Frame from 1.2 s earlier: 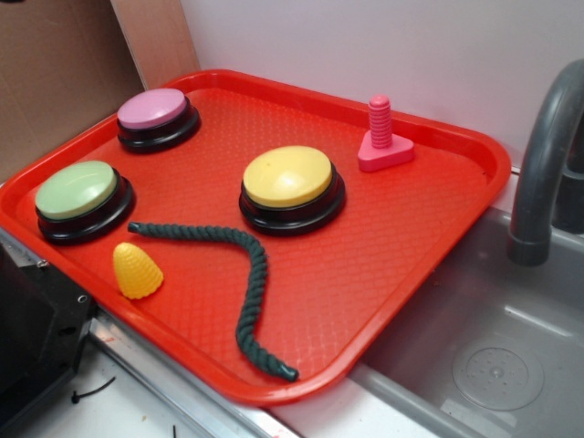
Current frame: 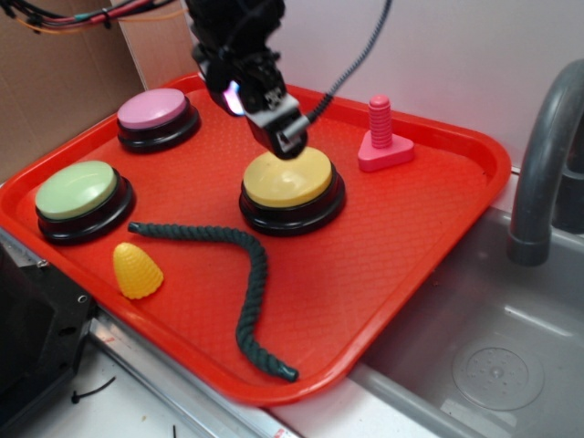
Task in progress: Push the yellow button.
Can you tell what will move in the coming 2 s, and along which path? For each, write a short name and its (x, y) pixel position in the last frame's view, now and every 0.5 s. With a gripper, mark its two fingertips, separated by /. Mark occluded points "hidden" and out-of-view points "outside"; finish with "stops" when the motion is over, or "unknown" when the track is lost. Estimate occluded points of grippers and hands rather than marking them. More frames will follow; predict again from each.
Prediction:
robot's right gripper: (249, 116)/(289, 144) (291, 154)/(330, 183) (272, 145)/(308, 178) (242, 104)/(277, 135) (224, 83)/(260, 110)

